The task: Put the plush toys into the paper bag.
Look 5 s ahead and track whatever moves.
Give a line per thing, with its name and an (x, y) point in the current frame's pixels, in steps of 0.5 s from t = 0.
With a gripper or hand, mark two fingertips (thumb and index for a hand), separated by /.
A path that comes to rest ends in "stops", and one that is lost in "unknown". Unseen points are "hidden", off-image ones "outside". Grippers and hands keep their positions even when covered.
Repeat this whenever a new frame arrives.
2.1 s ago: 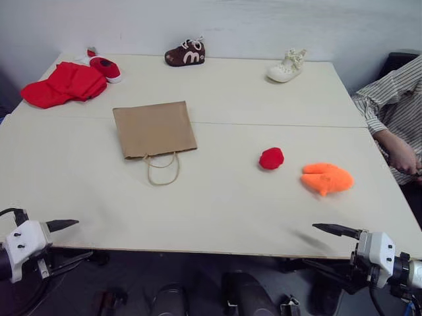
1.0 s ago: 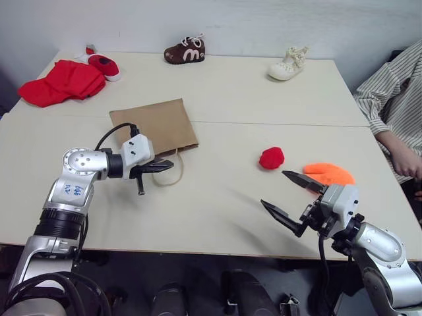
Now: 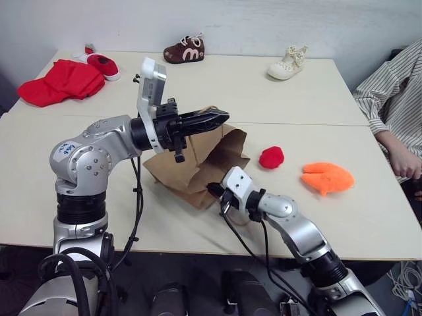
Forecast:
brown paper bag: (196, 165) (195, 165) (194, 164) (193, 166) (193, 166) (195, 166) (195, 165) (191, 163) (188, 159) (188, 152) (187, 151)
orange plush toy: (328, 178) (328, 178) (328, 178) (328, 178) (328, 178) (328, 178) (310, 176) (265, 170) (225, 164) (204, 158) (194, 157)
left gripper: (229, 114)/(229, 117) (225, 110)/(226, 113) (225, 113)/(225, 116) (224, 117)/(225, 120) (220, 119)/(221, 122) (220, 120)/(220, 123) (220, 120)/(221, 123) (222, 119)/(222, 121) (223, 118)/(224, 120) (226, 117)/(227, 119) (226, 103)/(227, 105)
right gripper: (208, 184)/(206, 187) (252, 190)/(242, 198) (307, 195)/(285, 209) (339, 201)/(311, 219) (298, 153)/(279, 172) (290, 146)/(275, 164) (301, 150)/(286, 169) (264, 155)/(256, 171) (229, 157)/(227, 171) (208, 144)/(205, 162) (198, 141)/(190, 164)
human hand: (421, 166)/(416, 179) (421, 166)/(416, 179) (421, 166)/(417, 179) (420, 165)/(416, 177) (421, 165)/(419, 177) (421, 165)/(419, 177) outside outside (420, 164)/(415, 177) (411, 166)/(408, 180) (411, 168)/(405, 181)

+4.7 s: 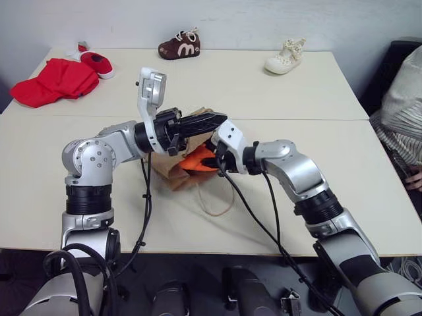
orange plush toy: (200, 159) (190, 157) (188, 157) (187, 157) (190, 159) (191, 159) (194, 157) (193, 158) stops
red plush toy: hidden (268, 155) (268, 155) (268, 155) (267, 155) (256, 162) (203, 136) (204, 139) (204, 141) (204, 143) (208, 140)
left gripper: (227, 116)/(228, 118) (226, 94)/(227, 96) (215, 85)/(216, 87) (205, 78)/(207, 80) (211, 83)/(213, 86) (214, 86)/(216, 88) (221, 86)/(223, 89) (215, 82)/(217, 85) (209, 78)/(211, 80) (208, 76)/(210, 79) (202, 75)/(203, 78)
right gripper: (203, 142)/(200, 161) (194, 140)/(183, 167) (277, 163)/(258, 186) (330, 172)/(306, 194) (291, 158)/(280, 172) (258, 157)/(256, 165) (202, 130)/(198, 141) (218, 142)/(211, 152) (234, 154)/(224, 164) (238, 170)/(226, 180) (234, 158)/(230, 162)
human hand: (411, 171)/(405, 182) (410, 167)/(405, 180) (410, 168)/(405, 181) (407, 168)/(403, 181) (416, 171)/(412, 184) (421, 170)/(404, 189) (418, 179)/(405, 194) outside outside outside outside

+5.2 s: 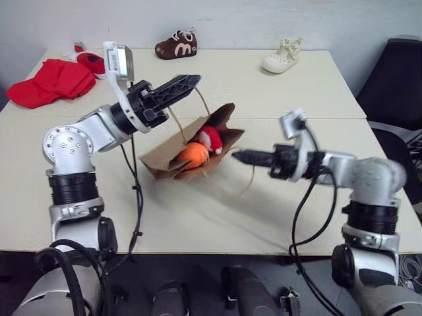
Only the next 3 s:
brown paper bag: (191, 147) (216, 151) (217, 151) (220, 150) (224, 151) (222, 166) (214, 188)
orange plush toy: (191, 157) (210, 161) (210, 160) (213, 159) (214, 159) hidden hidden
red plush toy: (209, 139) (223, 140) (223, 140) (225, 139) (230, 137) (236, 134) hidden
left gripper: (199, 75)/(200, 78) (181, 107)/(182, 113) (164, 125)/(170, 146) (188, 142)/(205, 167) (205, 153)/(220, 167) (199, 166)/(203, 169) (184, 174)/(187, 176)
right gripper: (233, 153)/(231, 155) (257, 117)/(254, 120) (280, 120)/(271, 126) (234, 169)/(230, 172) (211, 190)/(211, 192) (251, 198)/(251, 200) (308, 208)/(307, 210)

